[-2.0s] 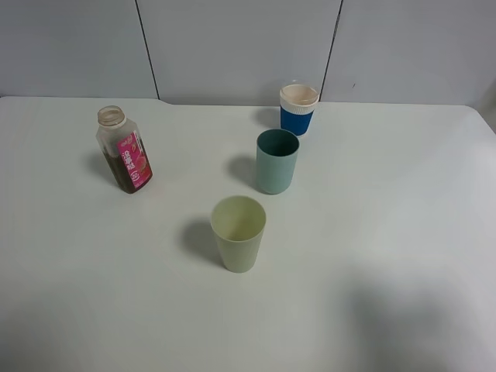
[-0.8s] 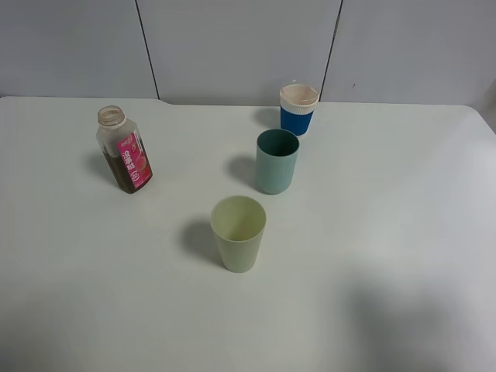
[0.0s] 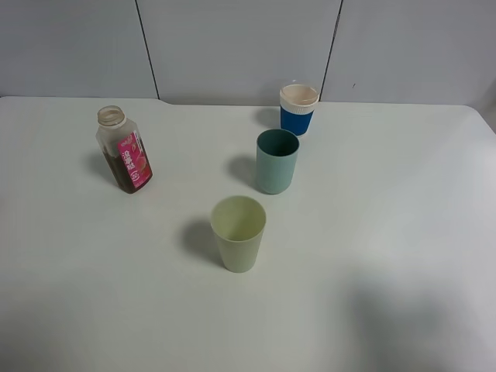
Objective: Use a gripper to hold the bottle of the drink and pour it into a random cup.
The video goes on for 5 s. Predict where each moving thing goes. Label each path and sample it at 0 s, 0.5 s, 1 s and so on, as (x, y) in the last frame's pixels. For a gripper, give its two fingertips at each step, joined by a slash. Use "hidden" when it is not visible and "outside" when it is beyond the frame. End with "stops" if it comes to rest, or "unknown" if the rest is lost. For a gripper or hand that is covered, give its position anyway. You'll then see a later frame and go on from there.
black robot gripper: outside (26, 145)/(0, 124) (54, 165)/(9, 155) (87, 176)/(38, 167) (120, 188)/(67, 179) (132, 193)/(80, 183) (138, 179)/(88, 167) (148, 171)/(99, 158) (157, 165)/(109, 150) (165, 169)/(117, 152) (162, 162)/(119, 148)

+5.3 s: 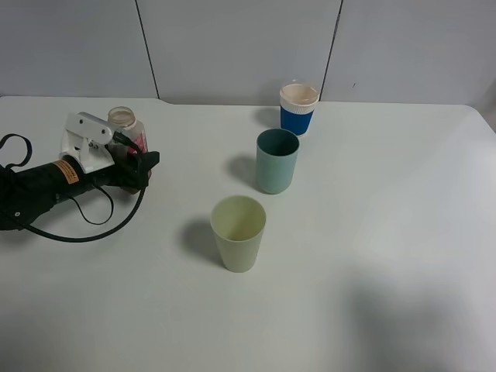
clear drink bottle with pink label: (128, 150) (130, 144) (132, 137) (140, 142) (155, 162) (156, 170) (154, 176) (164, 170) (172, 171) (178, 173) (184, 176)
black robot gripper: (159, 157)/(119, 145) (161, 154)/(122, 139) (163, 150)/(125, 132) (170, 158)/(134, 136) (185, 180)/(149, 152) (185, 190)/(150, 159) (182, 199)/(148, 164) (186, 192)/(157, 151) (189, 195)/(167, 147) (195, 199)/(176, 147) (198, 203)/(183, 148)

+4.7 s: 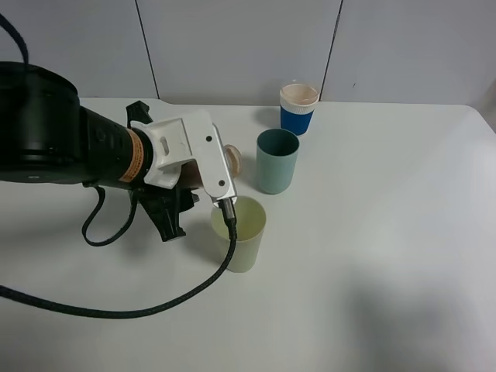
black robot gripper: (197, 199)/(180, 146) (198, 205)/(186, 149) (194, 205)/(183, 148) (190, 205)/(181, 146) (187, 205)/(179, 143) (185, 199)/(178, 137) (185, 195)/(177, 132) (187, 193)/(179, 130) (190, 198)/(184, 136) (193, 200)/(188, 138) (192, 198)/(190, 135)

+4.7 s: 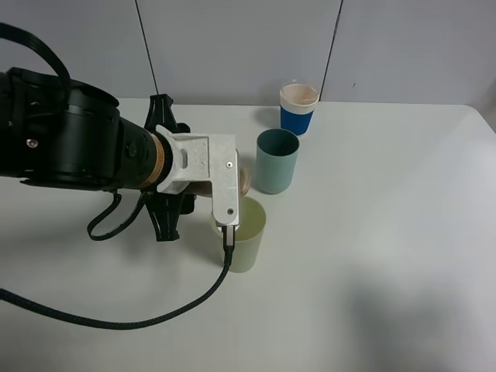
clear drink bottle with pink label: (187, 171) (185, 167) (185, 166) (184, 165) (183, 162) (182, 160) (181, 158) (180, 155) (179, 152) (181, 152) (181, 148)
black robot gripper: (194, 201)/(189, 138) (191, 196)/(190, 133) (189, 195)/(191, 132) (187, 195)/(191, 131) (186, 193)/(192, 128) (185, 190)/(192, 126) (183, 189)/(192, 124) (181, 185)/(191, 121) (179, 182)/(191, 119) (180, 183)/(193, 118) (178, 179)/(195, 115)

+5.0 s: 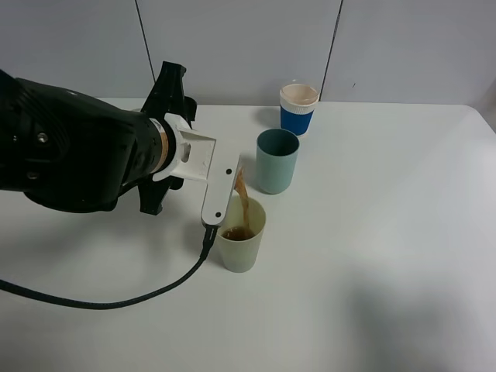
clear drink bottle with pink label: (181, 148) (181, 145) (179, 141) (176, 136) (174, 133) (174, 133) (174, 131) (174, 129) (175, 128) (178, 127) (181, 126)
black robot gripper: (178, 179)/(195, 115) (178, 176)/(196, 112) (176, 172)/(195, 107) (172, 167)/(192, 102) (170, 164)/(191, 100) (170, 164)/(194, 100) (168, 163)/(196, 98) (168, 161)/(197, 95) (168, 161)/(199, 94) (170, 160)/(202, 92) (174, 160)/(206, 91)

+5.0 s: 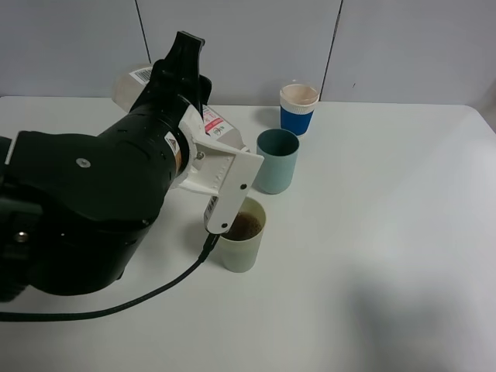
clear drink bottle with pink label: (181, 126) (183, 128) (183, 128) (176, 121) (169, 114) (156, 99) (152, 95) (150, 95) (145, 98) (134, 106) (132, 118)
black robot gripper: (174, 160)/(206, 91) (177, 163)/(202, 92) (180, 163)/(194, 91) (183, 152)/(177, 87) (186, 141)/(160, 84) (184, 123)/(149, 77) (186, 119)/(146, 82) (184, 114)/(139, 89) (178, 106)/(134, 93) (167, 109)/(124, 101) (164, 119)/(122, 114)

